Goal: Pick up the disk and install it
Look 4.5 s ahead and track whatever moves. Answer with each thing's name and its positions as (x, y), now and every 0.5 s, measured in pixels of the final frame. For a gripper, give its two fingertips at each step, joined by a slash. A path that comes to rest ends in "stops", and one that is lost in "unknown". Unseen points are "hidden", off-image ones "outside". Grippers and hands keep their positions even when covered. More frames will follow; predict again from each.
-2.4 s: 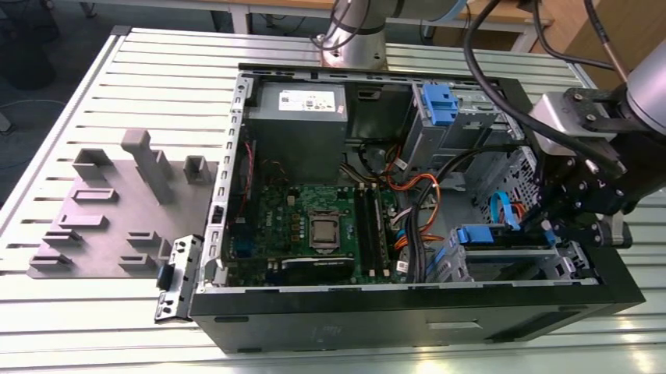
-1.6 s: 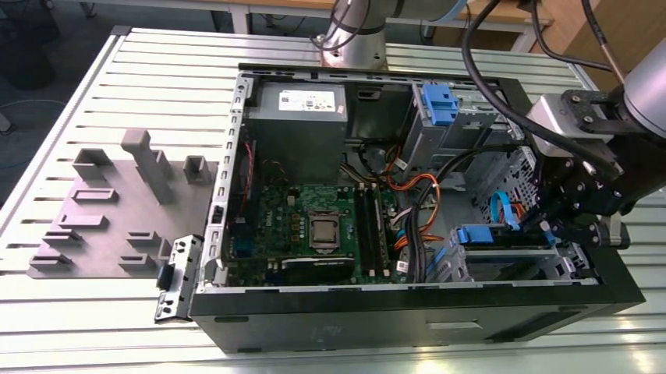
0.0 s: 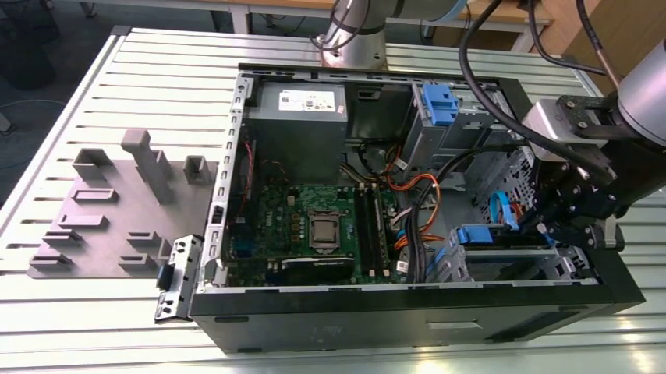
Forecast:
black robot gripper: (517, 228)/(519, 232) (520, 226)/(522, 230) (523, 225)/(525, 229) (525, 223)/(527, 227) (528, 222)/(530, 226) (532, 219)/(534, 223) (531, 217)/(533, 222) (522, 218)/(524, 222) stops

